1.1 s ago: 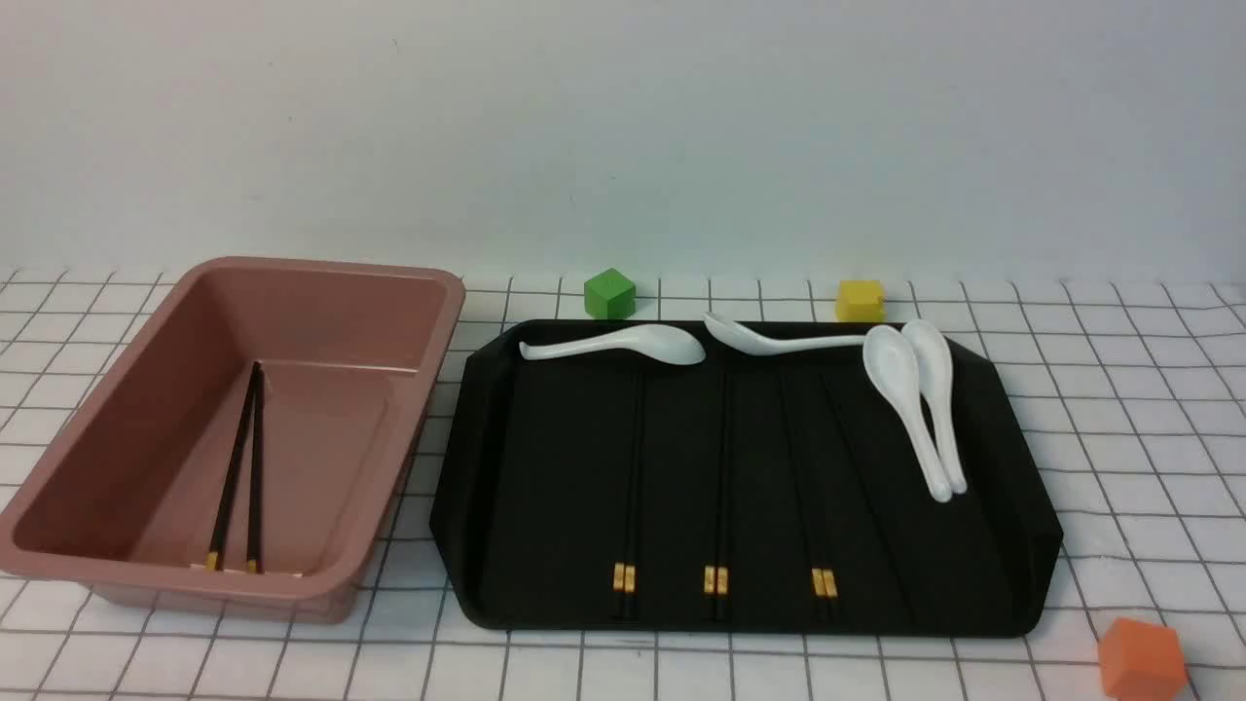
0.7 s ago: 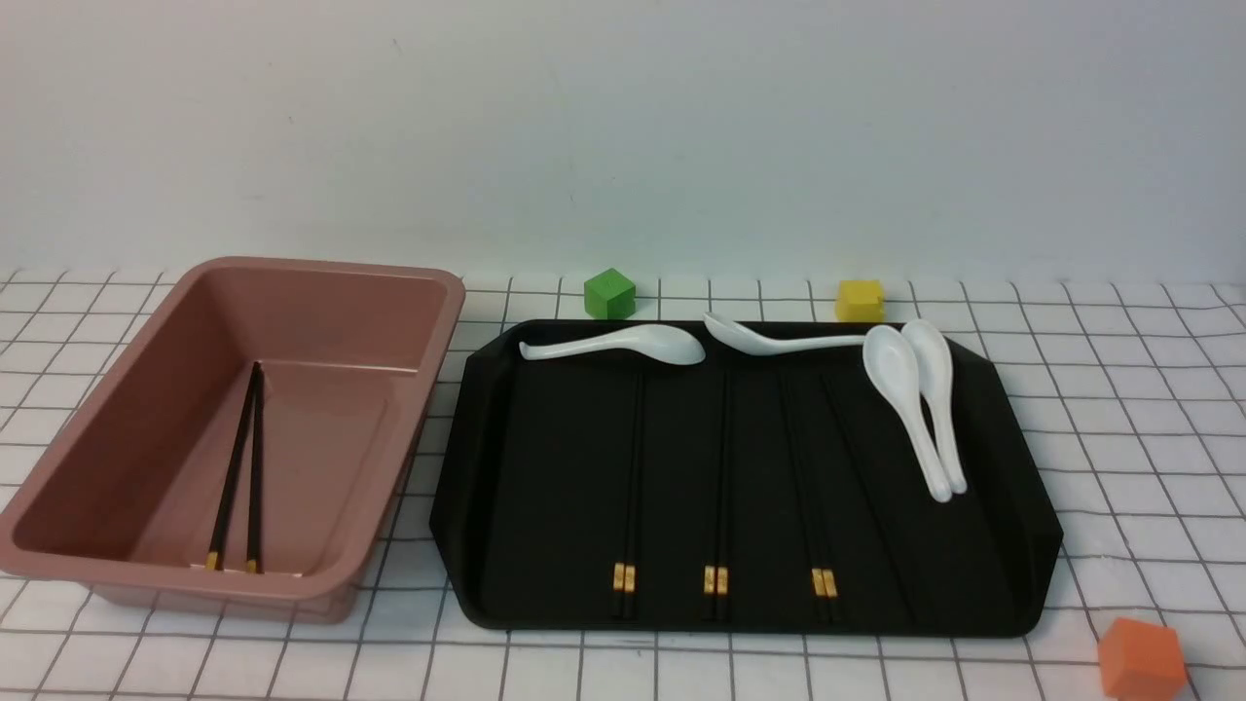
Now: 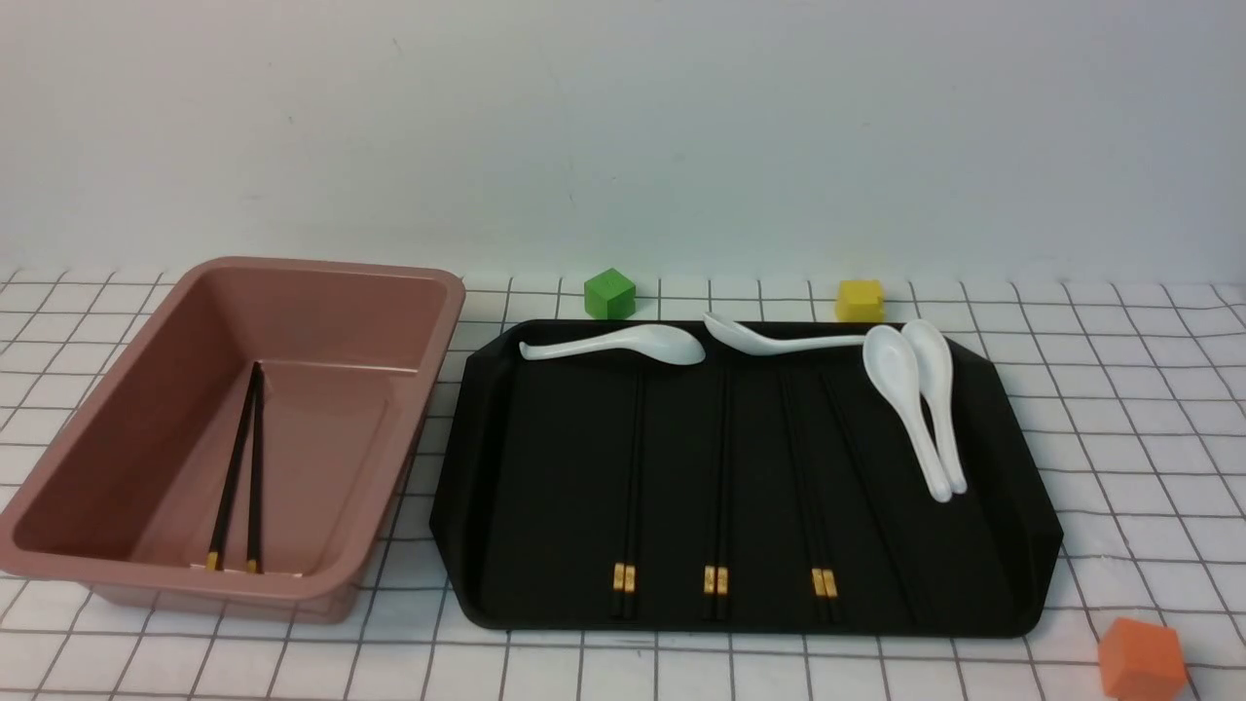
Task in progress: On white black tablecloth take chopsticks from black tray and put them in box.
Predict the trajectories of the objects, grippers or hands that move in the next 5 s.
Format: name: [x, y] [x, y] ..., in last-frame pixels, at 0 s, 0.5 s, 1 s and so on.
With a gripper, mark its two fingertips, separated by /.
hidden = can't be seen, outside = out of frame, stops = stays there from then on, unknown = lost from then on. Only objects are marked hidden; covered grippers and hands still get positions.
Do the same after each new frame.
pair of black chopsticks with gold bands: [631, 495] [631, 495] [631, 495] [631, 495] [631, 495] [631, 495] [631, 495] [621, 472] [551, 304] [370, 304] [249, 415]
robot's left gripper: outside outside outside outside outside [580, 566]/[632, 561] [600, 550]/[654, 558] [621, 574]/[640, 577] [636, 460]/[659, 460] [248, 376]/[274, 373] [248, 514]/[275, 507]

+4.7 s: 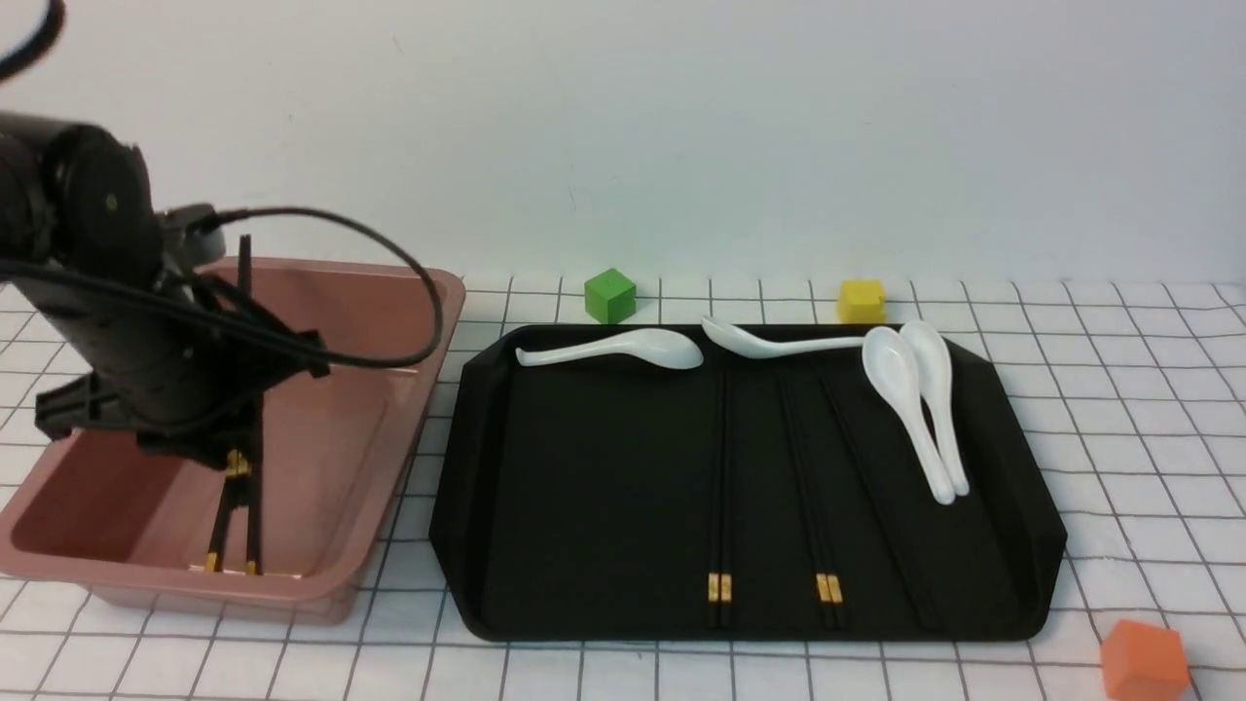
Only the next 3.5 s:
pair of black chopsticks with gold bands: [241, 372] [256, 453] [259, 469] stops
robot's left gripper: [231, 449]/[253, 444] [223, 517]/[265, 509] [84, 435]/[84, 435] [38, 652]/[38, 652] [11, 648]/[11, 648] [37, 672]/[37, 672] outside outside

